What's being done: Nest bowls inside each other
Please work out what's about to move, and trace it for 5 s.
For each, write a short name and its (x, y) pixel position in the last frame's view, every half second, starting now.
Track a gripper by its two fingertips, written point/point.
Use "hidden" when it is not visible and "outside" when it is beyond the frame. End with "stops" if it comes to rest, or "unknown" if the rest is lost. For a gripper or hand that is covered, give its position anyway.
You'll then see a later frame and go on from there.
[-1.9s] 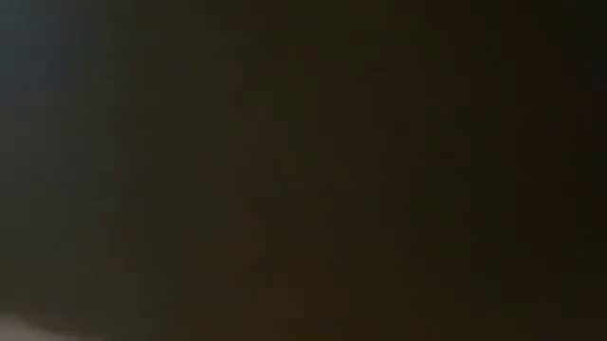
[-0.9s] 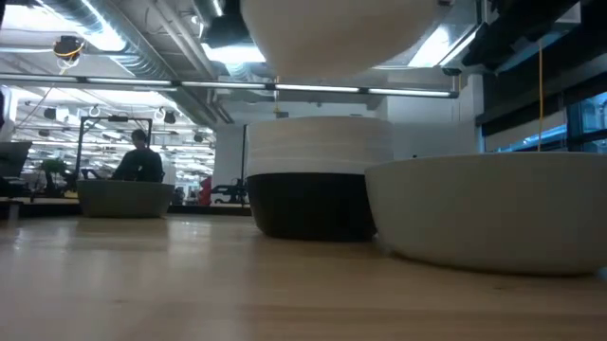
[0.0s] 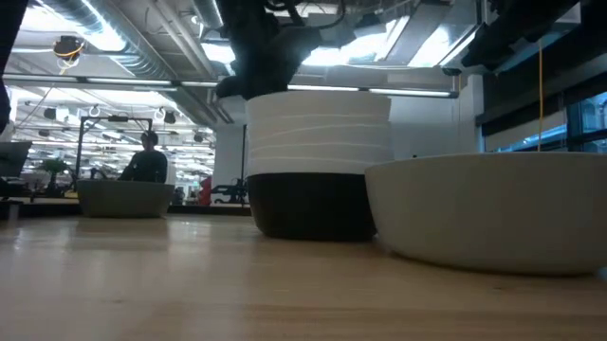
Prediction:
light gray bowl: (499, 214) (499, 214) (499, 214) (499, 214) (499, 214) (499, 214) (502, 214) (494, 168) (477, 90) (425, 33) (348, 29)
left gripper: (267, 129)/(276, 126) (268, 122)/(285, 119) (275, 94)/(298, 86) (282, 66)/(297, 52) (274, 55)/(289, 38) (271, 50)/(285, 33) (271, 50)/(285, 33) (265, 54)/(279, 37) (255, 59)/(269, 44) (243, 63)/(256, 49) (222, 53)/(235, 40)
right gripper: (462, 63)/(487, 68) (462, 64)/(488, 70) (464, 76)/(487, 75) (469, 105)/(486, 95) (474, 148)/(493, 134) (481, 179)/(506, 169) (492, 199)/(510, 196) (487, 166)/(497, 166) (471, 103)/(480, 103) (427, 53)/(436, 55) (369, 42)/(377, 46)

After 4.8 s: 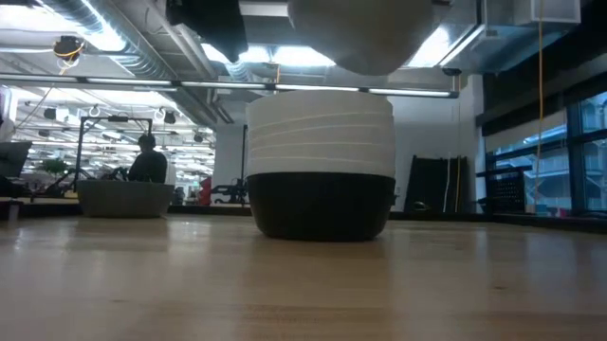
light gray bowl: (362, 18) (325, 45) (327, 77) (321, 99) (317, 107) (317, 109) stops
left gripper: (233, 63)/(246, 50) (206, 37)/(220, 26) (173, 68)/(183, 57) (153, 79)/(162, 68) (151, 80)/(159, 69) (154, 82)/(163, 73) (157, 84)/(166, 77) (162, 93)/(173, 87) (162, 108)/(177, 103) (140, 148)/(168, 147) (138, 186)/(169, 177)
right gripper: (376, 36)/(384, 40) (358, 51)/(366, 56) (350, 81)/(358, 85) (346, 99)/(360, 102) outside outside outside outside (414, 43)/(418, 60) (412, 48)/(415, 63) (412, 47)/(415, 63)

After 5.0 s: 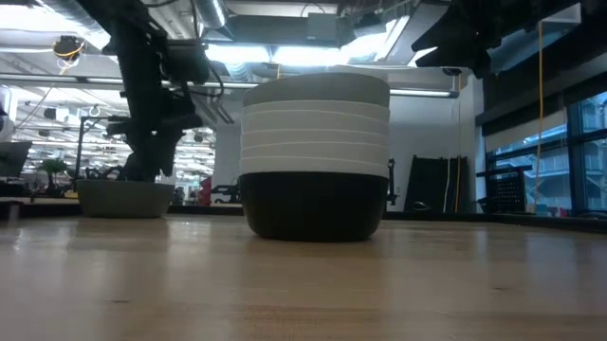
white bowl: (316, 135) (316, 135) (316, 135) (316, 135) (316, 135) (311, 134) (299, 130) (286, 127) stops
light gray bowl: (317, 112) (317, 112) (317, 112) (317, 112) (317, 112) (311, 112) (298, 113) (285, 114) (283, 115) stops
dark gray bowl: (125, 199) (125, 199) (125, 199) (151, 178) (207, 109) (258, 58) (270, 79) (282, 99) stops
black bowl with nested white bowls: (314, 176) (314, 176) (314, 176) (314, 176) (314, 176) (310, 175) (301, 172) (291, 170) stops
left gripper: (138, 186)/(169, 177) (144, 196)/(163, 191) (152, 195)/(161, 192) (168, 173)/(175, 170) (211, 92)/(217, 88) (249, 29)/(255, 24) (260, 60)/(268, 55) (270, 91)/(280, 85) (261, 83)/(275, 73) (251, 75)/(269, 61) (213, 22)/(234, 13)
right gripper: (412, 47)/(415, 63) (412, 46)/(415, 63) (412, 46)/(415, 63) (412, 46)/(415, 63) (412, 46)/(415, 63) (411, 47)/(415, 64) (411, 49)/(415, 67) (411, 50)/(415, 69) (411, 54)/(416, 73) (412, 58)/(416, 76) (422, 37)/(425, 55)

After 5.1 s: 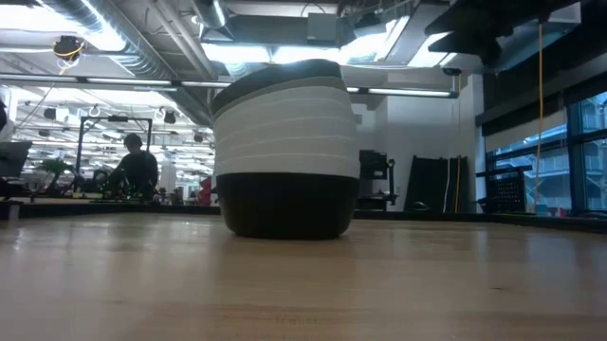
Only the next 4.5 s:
left gripper: (204, 9)/(226, 2) (188, 39)/(198, 27) (170, 56)/(179, 45) (167, 66)/(175, 56) stops
right gripper: (425, 31)/(428, 49) (459, 23)/(463, 35) (466, 44)/(469, 56) (466, 59)/(470, 71) stops

